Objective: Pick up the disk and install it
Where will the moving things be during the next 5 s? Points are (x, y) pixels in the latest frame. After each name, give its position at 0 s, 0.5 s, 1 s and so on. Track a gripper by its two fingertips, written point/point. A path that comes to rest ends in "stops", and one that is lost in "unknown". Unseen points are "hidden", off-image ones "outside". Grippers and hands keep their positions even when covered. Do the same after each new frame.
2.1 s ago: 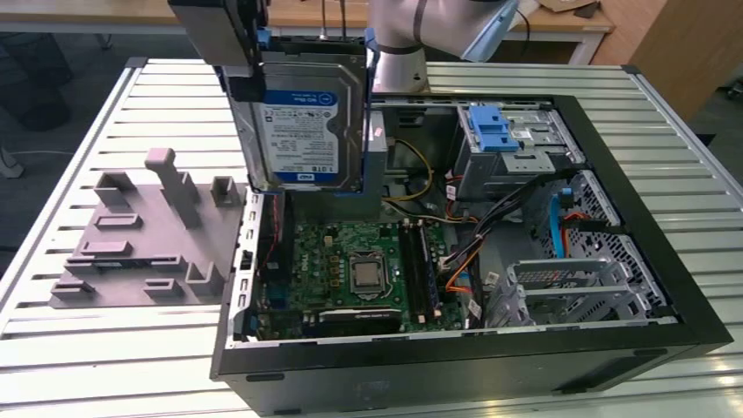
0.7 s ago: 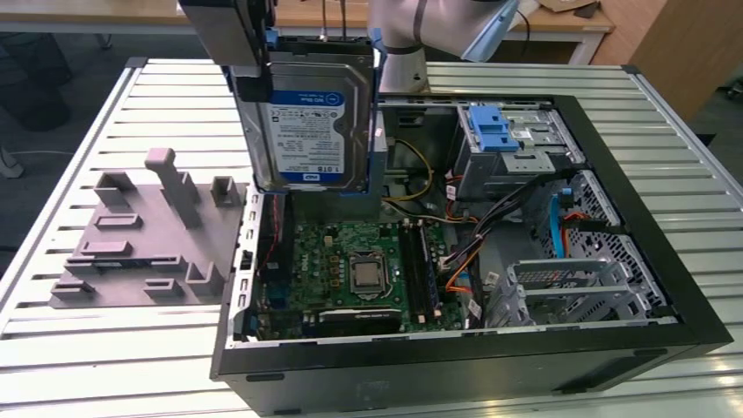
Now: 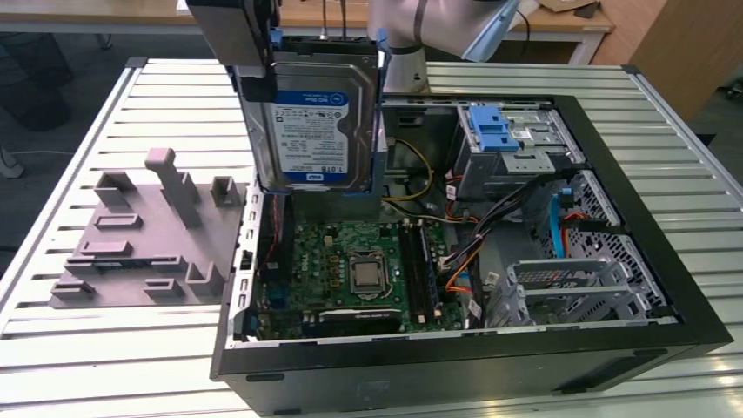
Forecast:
hard disk in blue caddy: (313, 115) (317, 115) (319, 115) (322, 115) (325, 115) (328, 116) (332, 116) (335, 116) (338, 116) (342, 116) (345, 116)
gripper: (270, 80)/(265, 101) (272, 80)/(267, 101) (275, 80)/(270, 100) (278, 80)/(273, 101) (281, 80)/(277, 100) (285, 80)/(280, 100) (288, 80)/(284, 100) (292, 80)/(288, 100) (295, 80)/(291, 100) (298, 80)/(294, 100) (301, 80)/(298, 100)

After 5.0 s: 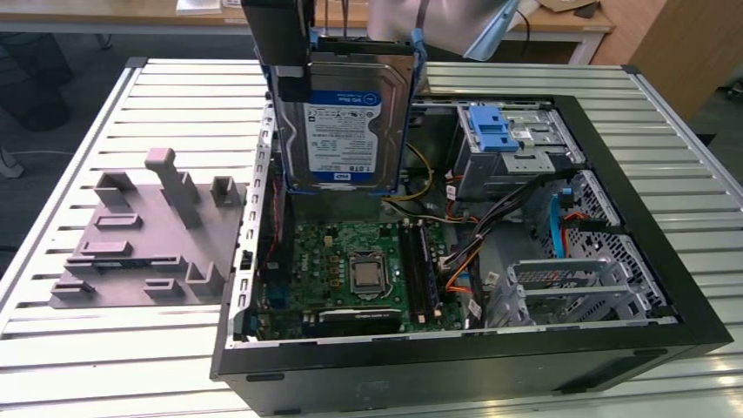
hard disk in blue caddy: (345, 116) (351, 116) (354, 116) (356, 116) (359, 116) (361, 116) (366, 116) (375, 116) (378, 116) stops
gripper: (301, 80)/(298, 100) (305, 80)/(302, 100) (311, 80)/(309, 100) (313, 80)/(311, 100) (316, 80)/(313, 100) (318, 80)/(315, 100) (320, 80)/(317, 100) (328, 79)/(326, 100) (335, 79)/(333, 100) (338, 79)/(337, 100) (341, 79)/(340, 100)

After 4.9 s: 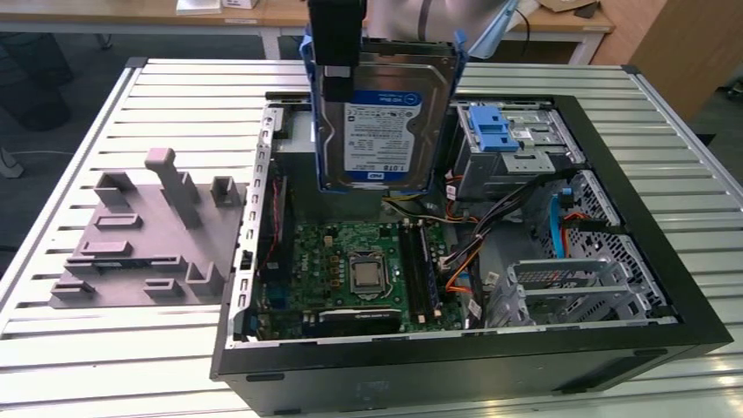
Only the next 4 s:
hard disk in blue caddy: (383, 116) (386, 116) (387, 116) (390, 116) (392, 116) (394, 116) stops
gripper: (341, 79)/(340, 100) (343, 79)/(342, 100) (344, 79)/(344, 100) (346, 79)/(346, 100) (348, 79)/(348, 100) (350, 79)/(350, 100) (352, 79)/(352, 100) stops

